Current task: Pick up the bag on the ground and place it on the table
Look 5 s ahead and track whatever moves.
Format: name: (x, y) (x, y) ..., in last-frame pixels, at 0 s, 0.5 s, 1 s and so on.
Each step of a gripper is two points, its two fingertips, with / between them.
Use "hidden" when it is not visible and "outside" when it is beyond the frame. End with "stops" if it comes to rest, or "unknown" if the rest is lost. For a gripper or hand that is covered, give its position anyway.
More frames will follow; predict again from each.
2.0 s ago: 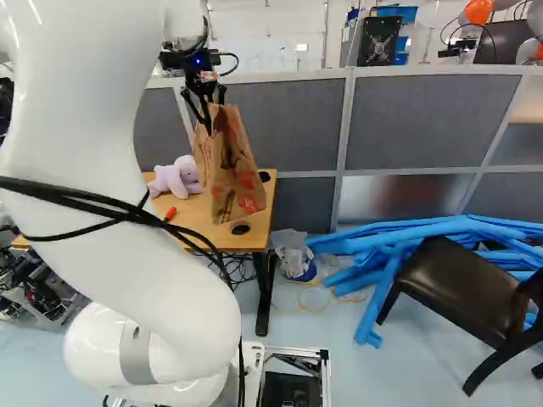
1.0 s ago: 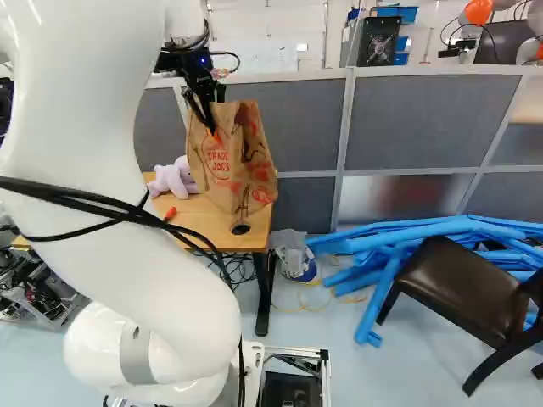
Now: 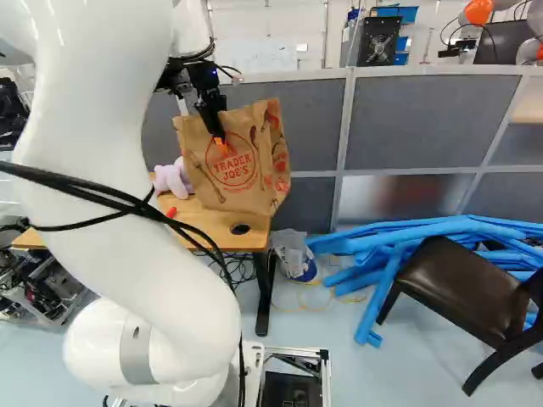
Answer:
brown paper Trader Joe's bag: (234, 158) (229, 174) (230, 184) (231, 191) stops
black gripper with orange fingertips: (223, 153)/(225, 150) (219, 164)/(221, 161) (220, 174)/(221, 171) (221, 181)/(223, 179) (220, 184)/(226, 179) (211, 182)/(234, 169) (207, 181)/(237, 165) (204, 174)/(235, 158) (201, 163)/(232, 146) (199, 153)/(230, 137) (196, 145)/(227, 129)

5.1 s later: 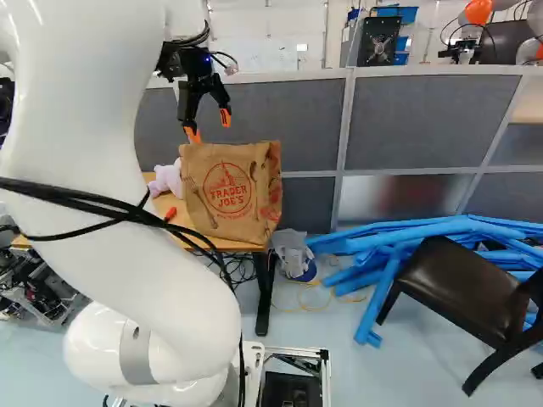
brown paper Trader Joe's bag: (231, 192) (234, 189) (239, 181) (243, 172) (248, 165) (251, 159) stops
black gripper with orange fingertips: (196, 143)/(227, 127) (197, 143)/(227, 127) (197, 143)/(227, 127) (197, 143)/(227, 127) (197, 143)/(227, 127) (197, 143)/(227, 127) (197, 143)/(227, 127) (198, 144)/(228, 128) (201, 149)/(231, 131) (206, 159)/(237, 136) (210, 167)/(244, 141)

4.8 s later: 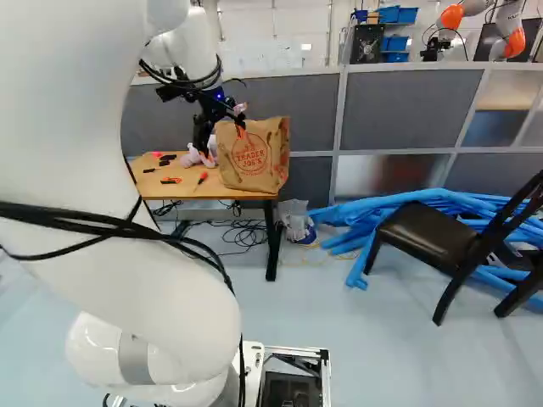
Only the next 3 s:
black gripper with orange fingertips: (209, 165)/(241, 139) (213, 171)/(249, 145) (217, 176)/(257, 154) (220, 181)/(263, 163) (222, 183)/(269, 174) (222, 188)/(272, 184) (222, 194)/(274, 192)

